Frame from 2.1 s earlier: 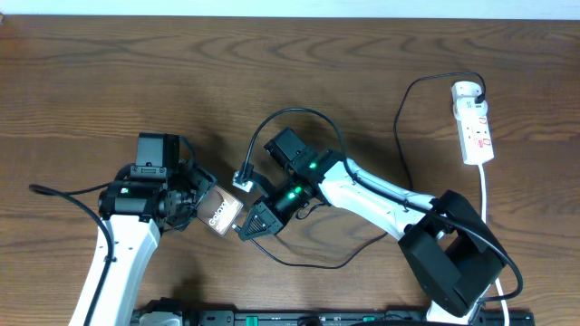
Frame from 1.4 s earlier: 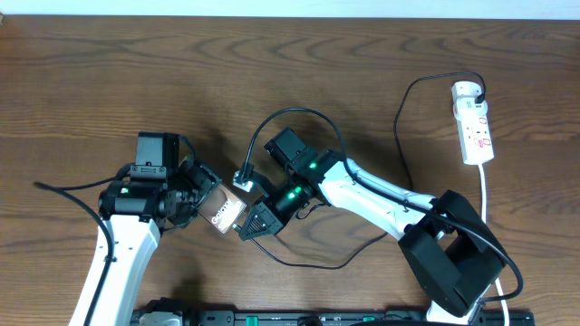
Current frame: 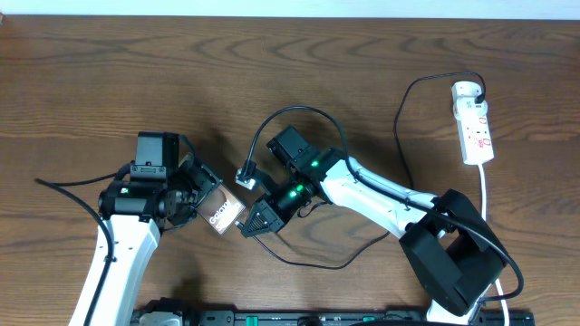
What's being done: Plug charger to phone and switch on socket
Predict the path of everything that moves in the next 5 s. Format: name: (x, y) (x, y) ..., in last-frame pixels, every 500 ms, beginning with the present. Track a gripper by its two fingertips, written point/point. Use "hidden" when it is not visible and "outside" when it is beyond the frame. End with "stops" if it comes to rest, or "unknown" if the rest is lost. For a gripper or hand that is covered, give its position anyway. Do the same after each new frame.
robot's left gripper: (196, 202)/(218, 176) (196, 202)/(218, 176) (195, 201)/(218, 176) (195, 201)/(217, 175) (194, 200)/(217, 174) (193, 197)/(215, 172) (195, 201)/(217, 175) (196, 201)/(218, 175) (187, 201)/(210, 175) (191, 211)/(214, 186) (194, 217)/(216, 193)
robot's right gripper: (245, 233)/(245, 233) (244, 232)/(244, 232) (242, 231)/(242, 231) (240, 229)/(240, 229) (238, 227)/(238, 227) (237, 224)/(237, 224) (233, 223)/(238, 221) (225, 227)/(246, 216) (243, 206)/(269, 198) (282, 192)/(316, 189) (301, 186)/(339, 183)

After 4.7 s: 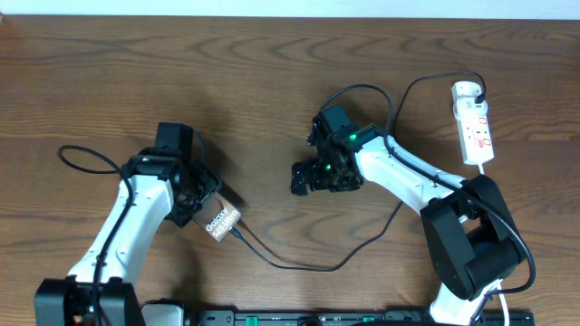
Galaxy smartphone: (203, 202) (205, 205) (205, 205) (205, 206) (204, 211) stops
black charger cable plug: (236, 233) (237, 235) (237, 235) (237, 235) (236, 240) stops
robot's left gripper: (192, 214)/(215, 189) (195, 219)/(217, 196) (195, 218)/(217, 195) (194, 219)/(217, 196) (193, 224)/(216, 201) (193, 227)/(215, 204) (191, 228)/(214, 205) (191, 228)/(214, 205) (188, 231)/(217, 203) (187, 225)/(216, 198) (188, 194)/(219, 167)
robot's right gripper: (294, 189)/(330, 186) (303, 185)/(341, 182) (304, 185)/(342, 182) stops

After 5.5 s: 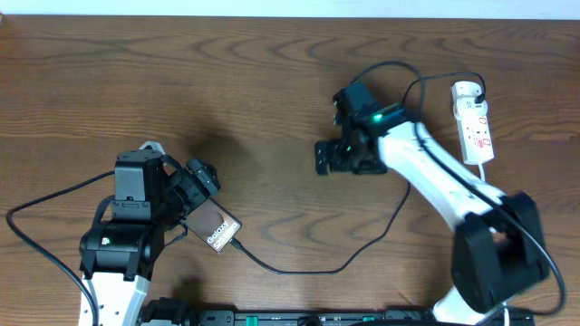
robot's right gripper: (319, 165)/(360, 164) (395, 114)/(449, 121) (487, 99)/(539, 118) (491, 89)/(524, 103) (500, 82)/(536, 95) (471, 90)/(505, 100) (468, 97)/(504, 106) (451, 106)/(484, 114) stops

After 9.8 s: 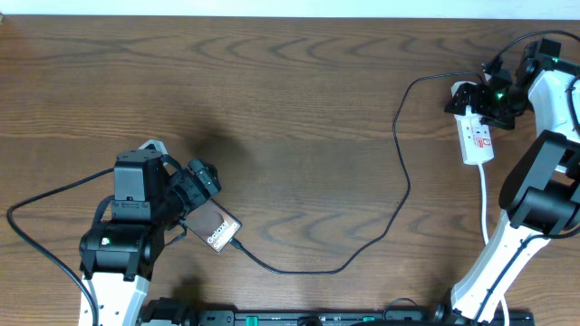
robot's left gripper: (183, 191)/(217, 168) (183, 193)/(217, 170) (183, 194)/(217, 170) (183, 194)/(217, 170) (183, 194)/(217, 170) (176, 212)/(212, 188) (159, 182)/(190, 168) (120, 189)/(146, 171) (126, 202)/(153, 180) (138, 195)/(176, 181) (138, 194)/(179, 181)
robot's right gripper: (446, 110)/(479, 121) (447, 105)/(482, 118) (494, 88)/(546, 105) (513, 109)/(573, 129) stops

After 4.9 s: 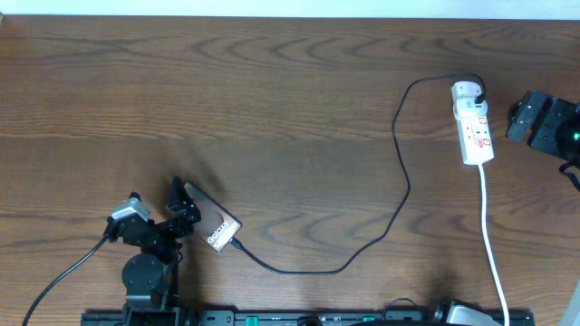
robot's left gripper: (138, 195)/(178, 181) (146, 189)/(193, 186) stops
robot's right gripper: (512, 110)/(573, 131) (512, 110)/(573, 131) (512, 110)/(573, 131) (512, 110)/(573, 131) (471, 65)/(540, 58) (426, 158)/(493, 142) (405, 186)/(460, 169) (399, 194)/(448, 178) (417, 187)/(468, 183) stops

